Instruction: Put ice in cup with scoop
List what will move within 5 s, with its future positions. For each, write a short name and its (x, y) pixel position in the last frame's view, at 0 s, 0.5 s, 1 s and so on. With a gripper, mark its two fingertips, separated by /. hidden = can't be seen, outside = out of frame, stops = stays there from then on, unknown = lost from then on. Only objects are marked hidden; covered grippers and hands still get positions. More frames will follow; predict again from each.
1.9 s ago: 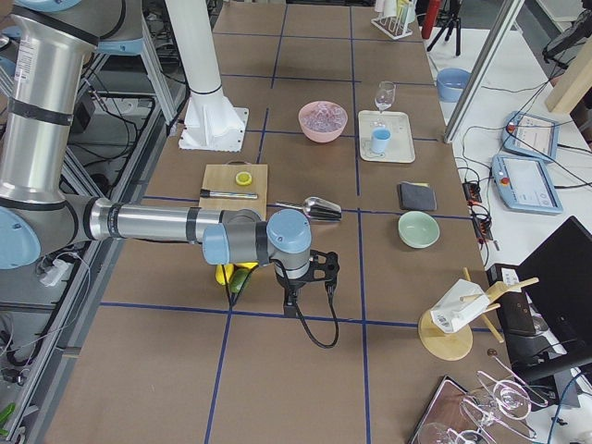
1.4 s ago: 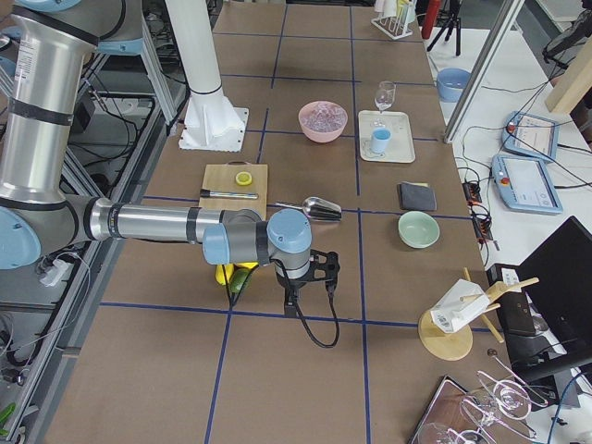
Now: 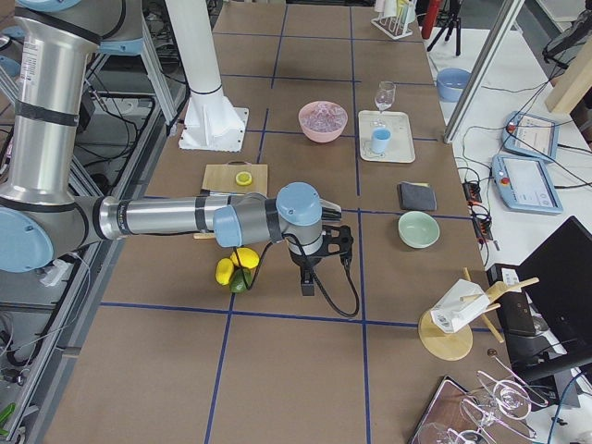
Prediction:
robot's left gripper: outside/(335, 1) outside outside (369, 8)/(356, 16) (358, 47)/(341, 50) (343, 79)/(325, 79) (338, 96)/(320, 96) (333, 108)/(314, 108) (328, 115)/(309, 115) stops
robot's right gripper: (310, 259)/(310, 290) (313, 256)/(314, 287) (315, 252)/(317, 283) (324, 234)/(327, 262) (326, 212)/(330, 239) (322, 193)/(325, 216) (315, 184)/(316, 205) (314, 180)/(314, 202) (313, 180)/(313, 201) (306, 178)/(304, 198) (296, 187)/(293, 206)

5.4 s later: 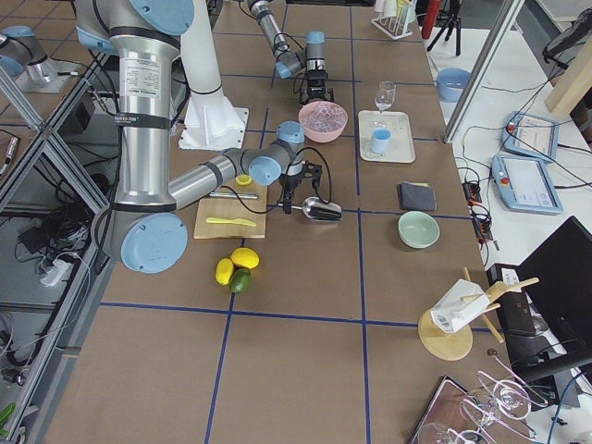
metal scoop: (317, 209) (317, 207) (317, 204) (316, 201) (315, 180) (313, 159) (312, 137) (308, 128) (307, 122) stops
robot's right gripper: (291, 195)/(288, 213) (287, 199)/(284, 214) (285, 205)/(284, 210) (284, 200)/(284, 204) (285, 188)/(286, 192) (289, 171)/(292, 174) (285, 149)/(288, 152) (281, 131)/(284, 133) (285, 126)/(289, 128) (288, 122)/(293, 123) (291, 121)/(296, 123)

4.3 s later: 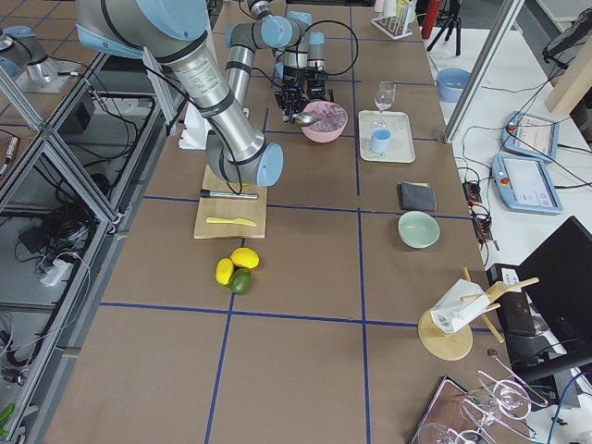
metal scoop: (305, 118) (308, 119) (310, 120) (314, 118) (317, 118) (319, 118) (321, 117) (323, 117) (323, 112) (323, 106) (330, 106)
robot's right gripper: (287, 123)/(291, 124) (291, 121)/(295, 122) (293, 121)/(297, 122) (298, 122)/(303, 123) (302, 125)/(306, 126) (303, 126)/(307, 128) (303, 127)/(307, 128) (303, 127)/(307, 129) (300, 133)/(304, 134) (302, 129)/(306, 130) (307, 121)/(310, 122)

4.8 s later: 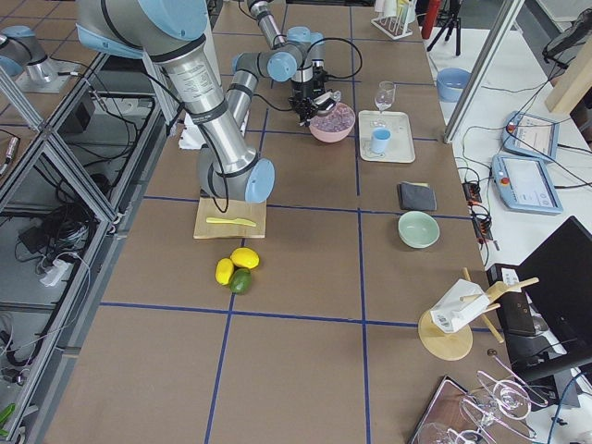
metal scoop: (323, 104) (338, 108) (353, 112) (363, 116) (363, 119) (363, 122) (362, 125) (362, 125) (362, 125) (362, 130) (362, 134)
robot's right gripper: (303, 124)/(307, 126) (312, 120)/(316, 122) (327, 128)/(331, 130) (343, 131)/(347, 133) (344, 130)/(348, 132) (339, 129)/(344, 131) (341, 127)/(345, 129) (341, 127)/(345, 129) (341, 126)/(345, 128) (341, 124)/(346, 126) (345, 123)/(348, 127)

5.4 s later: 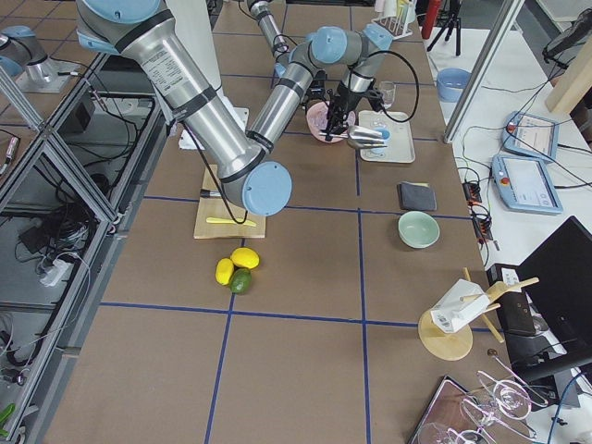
metal scoop: (362, 138) (344, 162) (327, 185) (318, 199) (309, 213) stops
robot's left gripper: (327, 116)/(308, 117) (328, 115)/(309, 117) (328, 115)/(309, 117) (328, 116)/(309, 117) (328, 116)/(309, 117) (328, 116)/(309, 117) (328, 115)/(309, 116) (337, 107)/(317, 110) (350, 88)/(332, 92) (363, 59)/(347, 63) (372, 18)/(362, 25)
robot's right gripper: (326, 137)/(327, 141) (306, 158)/(307, 162) (290, 184)/(289, 189) (280, 203)/(279, 207) (275, 209)/(274, 214) (275, 207)/(273, 217) (288, 196)/(284, 217) (311, 208)/(313, 231) (316, 239)/(325, 264) (294, 271)/(300, 302) (286, 278)/(290, 309)

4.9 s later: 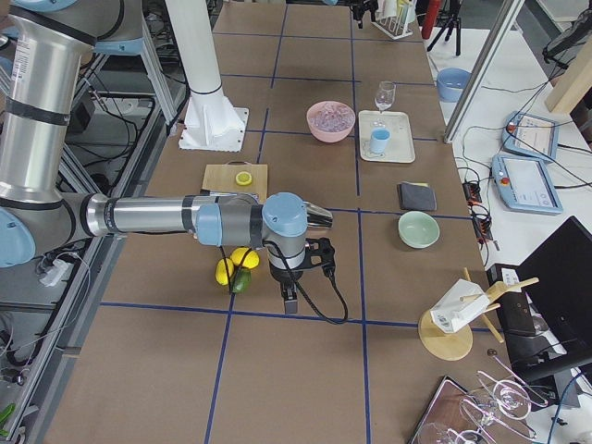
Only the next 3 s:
robot's left gripper: (371, 26)/(360, 32) outside/(359, 7) outside outside stops

